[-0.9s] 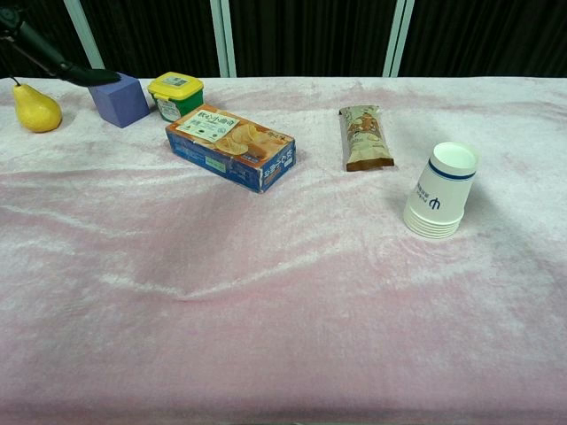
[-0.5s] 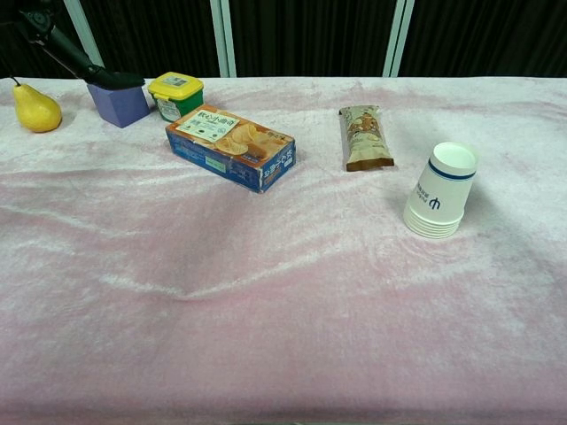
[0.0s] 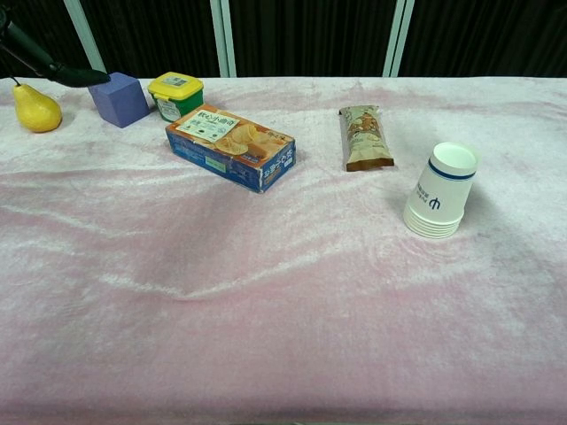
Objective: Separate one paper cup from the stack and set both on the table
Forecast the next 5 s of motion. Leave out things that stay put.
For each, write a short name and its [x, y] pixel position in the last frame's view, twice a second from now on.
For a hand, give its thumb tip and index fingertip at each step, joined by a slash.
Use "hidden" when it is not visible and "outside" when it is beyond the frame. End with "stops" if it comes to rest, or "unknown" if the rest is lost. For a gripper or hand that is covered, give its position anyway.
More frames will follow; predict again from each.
white paper cup stack (outer cups): [442, 186] [442, 186] [442, 186] [442, 186] [443, 186] [442, 188] [440, 181] [454, 121] [464, 37] [421, 3] [372, 15]
white paper cup stack (inner cups): [439, 196] [439, 196] [439, 196] [439, 196] [439, 196] [439, 197] [436, 192] [446, 132] [444, 46] [396, 7] [347, 19]
left robot hand: [110, 78]/[80, 0] outside outside outside outside outside outside outside [118, 0]/[111, 0] outside outside
right robot hand: outside [555, 154]/[495, 67] [500, 177]/[443, 98] [465, 196]/[410, 124] [448, 207]/[398, 145] [439, 206]/[400, 162] [434, 195]/[408, 169] [450, 125]/[430, 104] [475, 33]/[453, 24] [440, 0]/[427, 0] [383, 0]/[377, 0]

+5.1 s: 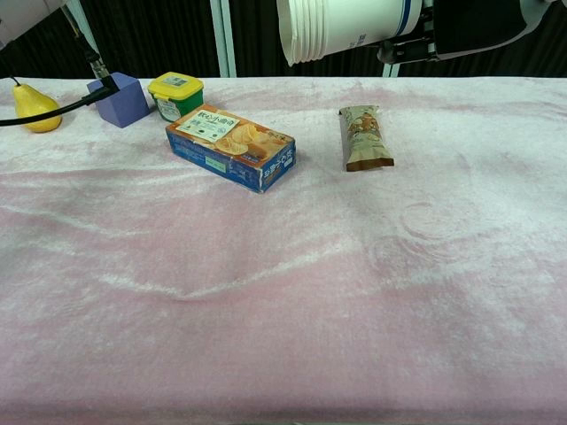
white paper cup stack (outer cups): [363, 19] [356, 12] [357, 18] [355, 19] [360, 18] [377, 22] [419, 21] [466, 76] [467, 163] [455, 199] [458, 211]
white paper cup stack (inner cups): [338, 23] [331, 16] [332, 21] [330, 23] [329, 21] [313, 19] [233, 32] [133, 84] [56, 157] [62, 183] [41, 200]
left robot hand: outside [268, 0]/[266, 0] [272, 0]/[277, 0] [281, 0]/[291, 0] [281, 0]/[293, 0] [269, 0]/[282, 0] [219, 0]/[237, 0] [140, 47]/[151, 46] [60, 125]/[66, 122] [69, 153]/[74, 151] [72, 147]/[91, 146]
right robot hand: [372, 0]/[368, 0] [367, 0]/[361, 0] [368, 0]/[363, 0] [366, 0]/[361, 0] [372, 0]/[367, 0] [390, 0]/[384, 0] [430, 0]/[424, 0] [464, 60]/[447, 49] [460, 176]/[441, 153] [448, 215]/[427, 192] [455, 227]/[410, 176]

